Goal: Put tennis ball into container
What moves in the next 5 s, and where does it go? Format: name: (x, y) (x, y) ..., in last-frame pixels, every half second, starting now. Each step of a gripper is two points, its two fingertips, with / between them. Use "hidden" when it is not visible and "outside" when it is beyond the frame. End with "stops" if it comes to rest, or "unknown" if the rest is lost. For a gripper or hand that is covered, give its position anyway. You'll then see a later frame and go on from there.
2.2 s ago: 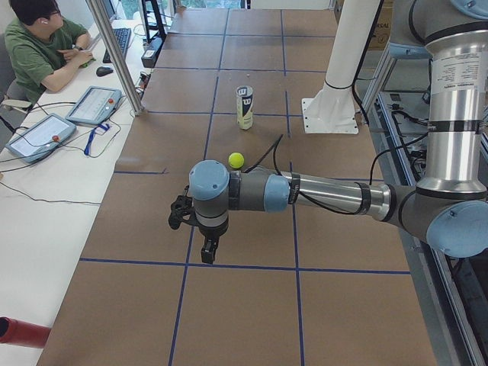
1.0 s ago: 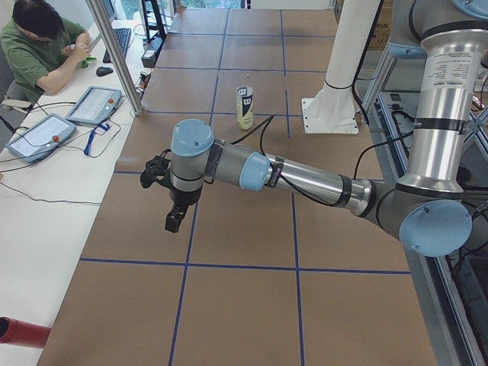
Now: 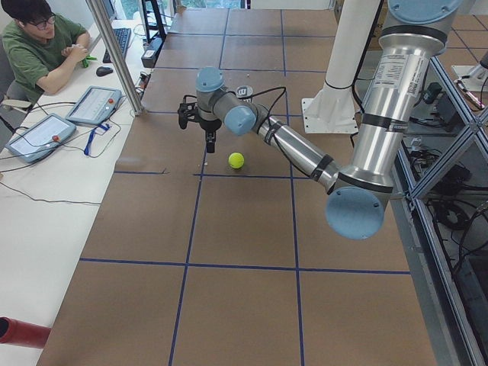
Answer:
yellow tennis ball: (236, 160) (236, 160) (236, 160) (236, 160) (236, 160) (236, 160) (234, 151) (230, 131) (226, 112) (230, 99) (236, 89)
robot's left gripper: (210, 154)/(211, 134) (224, 146)/(224, 130) (228, 158)/(228, 142) (233, 165)/(233, 150) (236, 167)/(236, 152) (238, 169)/(238, 154) (238, 163)/(239, 153) (233, 147)/(232, 136) (226, 120)/(225, 109) (237, 104)/(235, 93) (245, 96)/(242, 85)

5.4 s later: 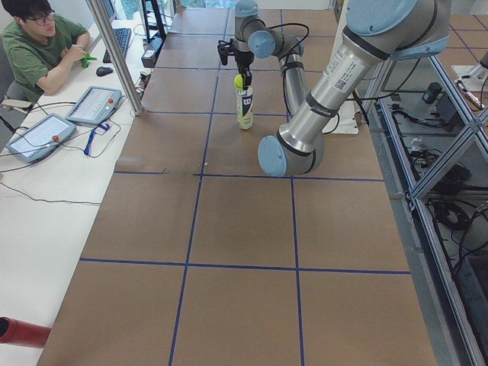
yellow tennis ball: (242, 82) (240, 79) (241, 83) (243, 88) (245, 93) stops
robot's left gripper: (245, 90)/(242, 80) (244, 86)/(240, 77) (247, 89)/(244, 80) (248, 91)/(244, 82) (248, 91)/(244, 78) (245, 95)/(242, 81) (212, 124)/(216, 109) (184, 197)/(195, 177) (204, 259)/(213, 232) (218, 272)/(225, 244) (212, 269)/(220, 241)

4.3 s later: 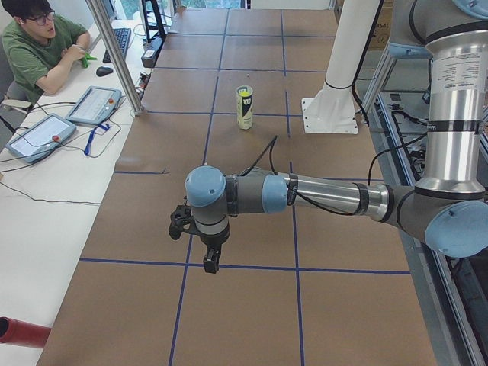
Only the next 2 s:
robot's left gripper: (215, 268)/(222, 240) (215, 272)/(222, 244) (209, 266)/(218, 238) (209, 260)/(218, 232) (208, 257)/(217, 230)

